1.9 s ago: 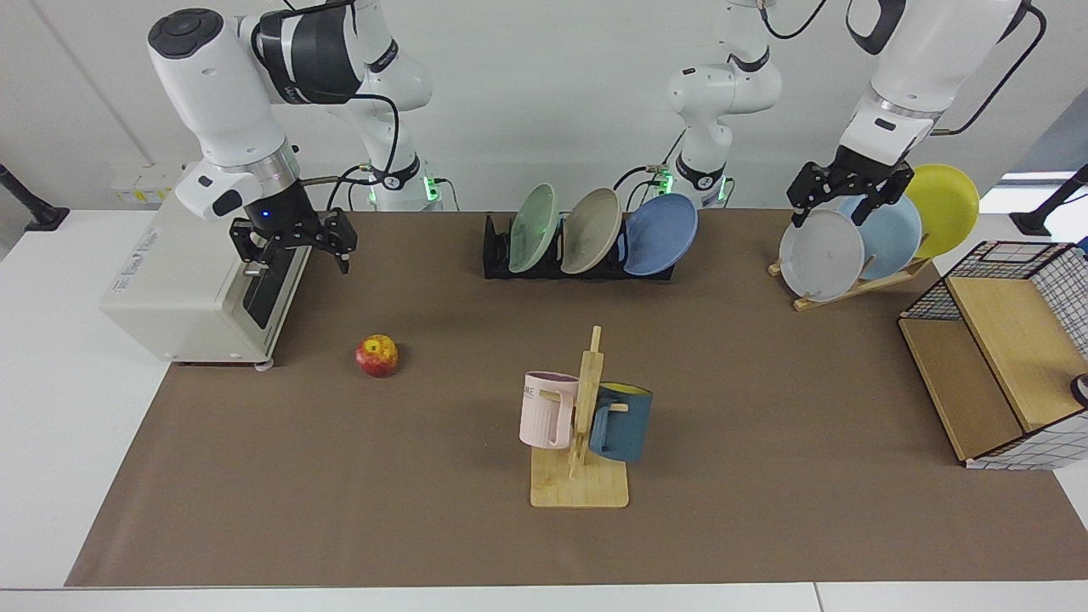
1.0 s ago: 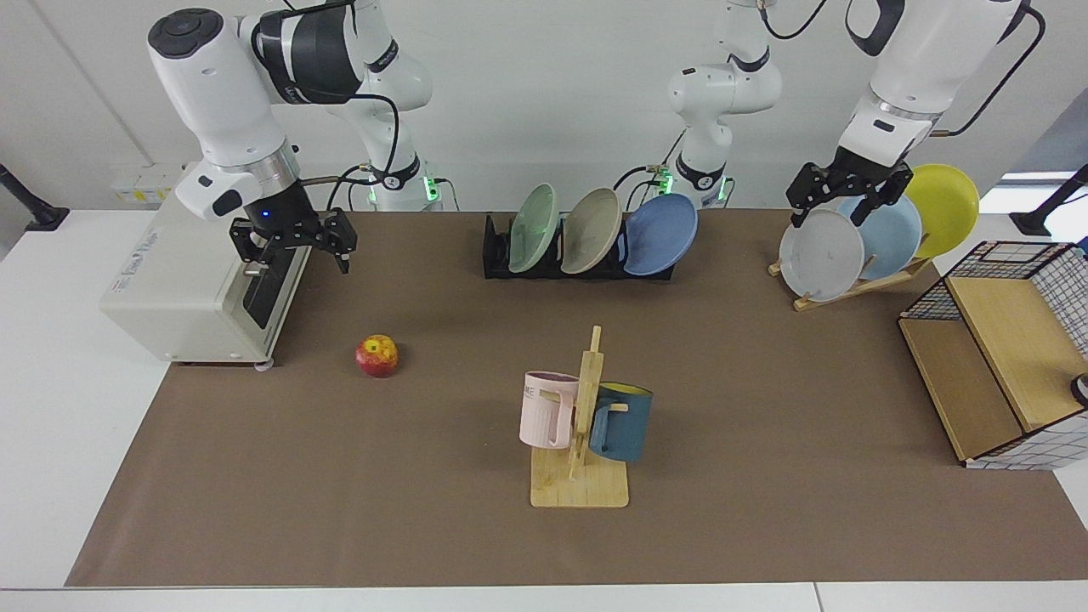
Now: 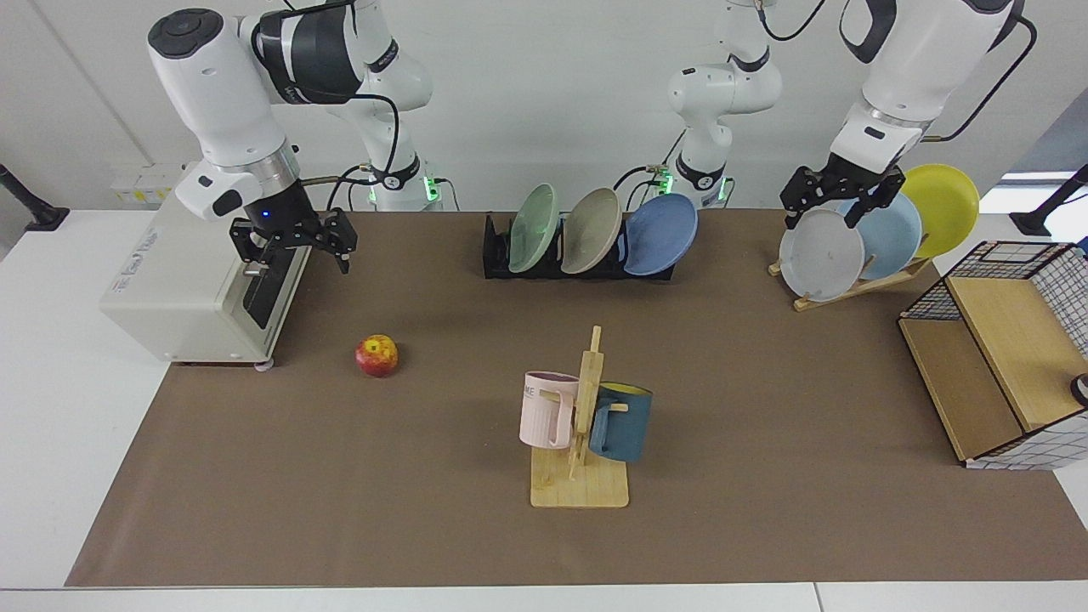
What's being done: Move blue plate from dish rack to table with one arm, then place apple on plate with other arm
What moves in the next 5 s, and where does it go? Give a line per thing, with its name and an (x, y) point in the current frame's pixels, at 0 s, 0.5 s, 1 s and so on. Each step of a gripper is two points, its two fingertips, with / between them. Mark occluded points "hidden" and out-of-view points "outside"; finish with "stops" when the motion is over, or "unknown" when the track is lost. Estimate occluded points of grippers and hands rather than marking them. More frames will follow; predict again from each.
blue plate: (658, 235) (658, 235) (658, 235) (658, 235) (658, 235) (658, 235) (658, 235) (657, 236) (659, 235) (674, 224) (713, 221)
red apple: (377, 355) (377, 355) (377, 355) (377, 355) (377, 355) (377, 355) (377, 355) (377, 355) (377, 355) (373, 349) (357, 320)
robot's left gripper: (783, 225)/(840, 220) (701, 200)/(751, 182) (682, 210)/(725, 188) (673, 226)/(713, 208) (667, 232)/(708, 214) (678, 234)/(714, 217) (682, 235)/(710, 221) (691, 233)/(701, 228) (692, 226)/(698, 223) (692, 194)/(695, 192) (751, 182)/(754, 180)
robot's right gripper: (284, 277)/(344, 270) (284, 277)/(344, 270) (283, 277)/(343, 271) (290, 278)/(351, 271) (309, 279)/(368, 271) (310, 287)/(369, 280) (332, 334)/(387, 329) (352, 366)/(402, 362) (358, 373)/(404, 371) (365, 368)/(400, 366) (345, 337)/(384, 334)

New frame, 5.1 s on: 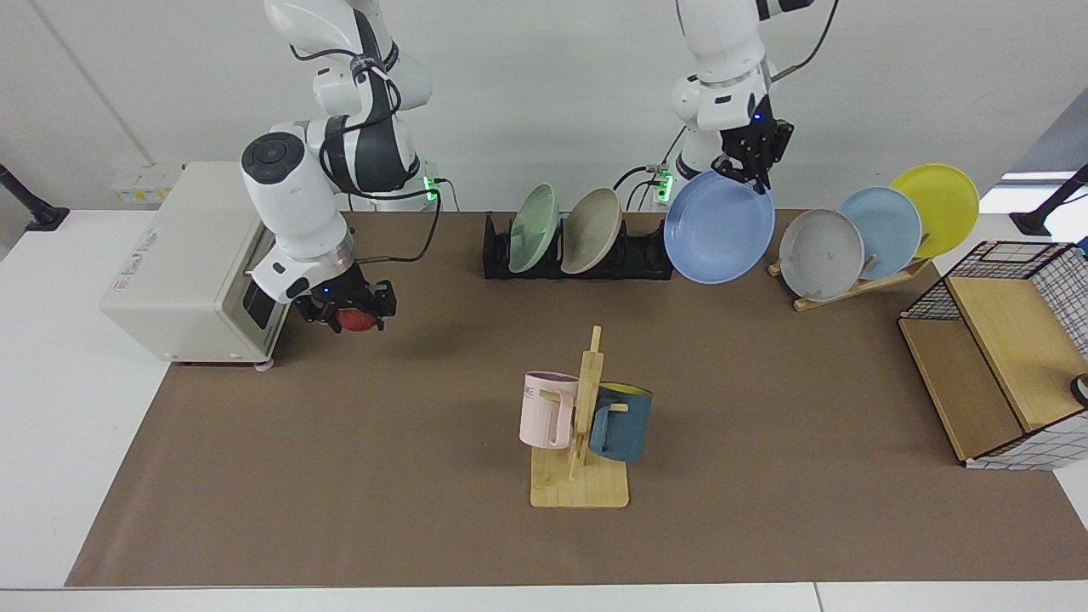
blue plate: (719, 226) (683, 297) (605, 328) (588, 326) stops
red apple: (354, 315) (345, 291) (343, 291) (343, 291) (343, 291) (343, 291) (343, 291) (346, 291) (398, 284) (506, 267) (571, 286)
robot's left gripper: (759, 191)/(762, 189) (732, 278)/(735, 277) (652, 315)/(654, 314) (629, 319)/(631, 318) (622, 316)/(625, 316) (614, 317)/(632, 315) (642, 302)/(685, 295) (729, 257)/(780, 251) (801, 225)/(856, 223) stops
robot's right gripper: (342, 331)/(381, 328) (329, 308)/(370, 305) (329, 308)/(370, 305) (329, 308)/(369, 305) (329, 308)/(369, 305) (328, 308)/(369, 305) (328, 308)/(369, 305) (331, 308)/(371, 305) (373, 303)/(413, 300) (486, 280)/(524, 281) (556, 300)/(589, 302)

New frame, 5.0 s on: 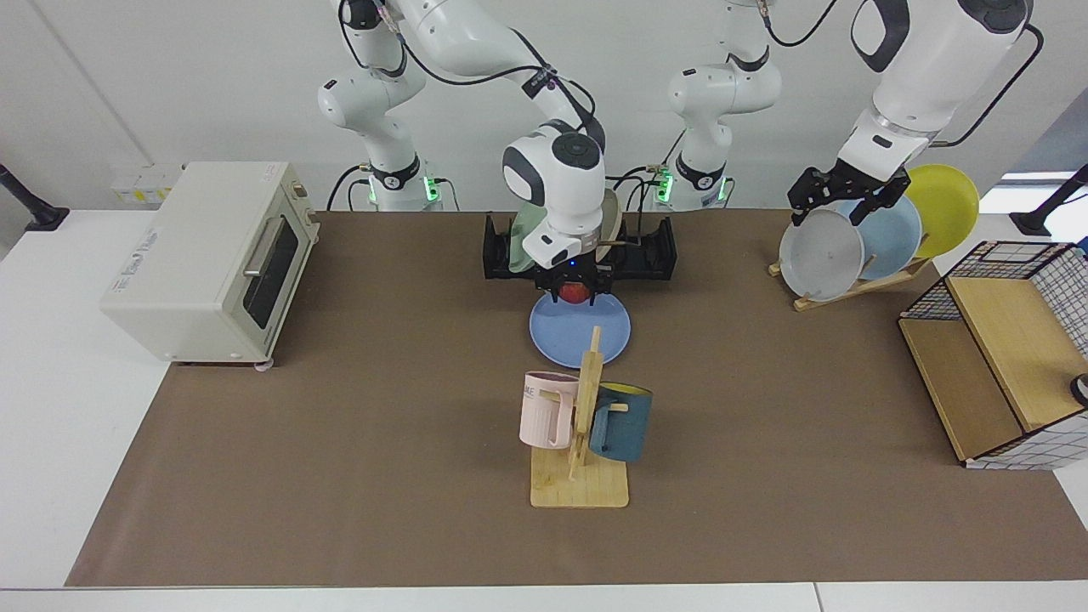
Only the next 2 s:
robot's right gripper: (557, 301)/(590, 304) (551, 313)/(587, 317) (521, 303)/(570, 306) (357, 337)/(413, 329) (281, 287)/(342, 278)

